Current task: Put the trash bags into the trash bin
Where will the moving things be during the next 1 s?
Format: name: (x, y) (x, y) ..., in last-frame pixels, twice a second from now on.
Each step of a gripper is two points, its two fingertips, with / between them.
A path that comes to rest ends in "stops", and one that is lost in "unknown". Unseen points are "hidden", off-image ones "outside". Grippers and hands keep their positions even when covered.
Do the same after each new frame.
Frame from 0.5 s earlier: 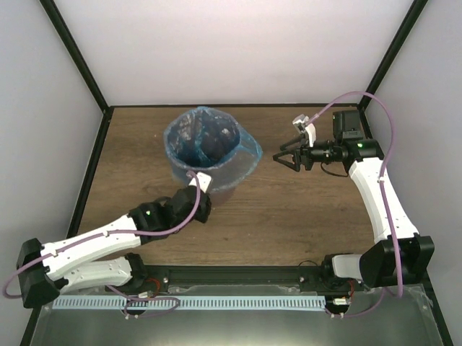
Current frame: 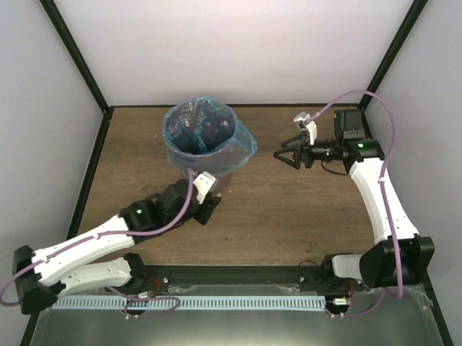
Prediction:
left gripper: (209, 190)/(220, 198) (174, 155)/(182, 157) (149, 130)/(155, 131)
right gripper: (274, 155)/(281, 145) (285, 139)/(294, 134) (301, 115)/(308, 120)

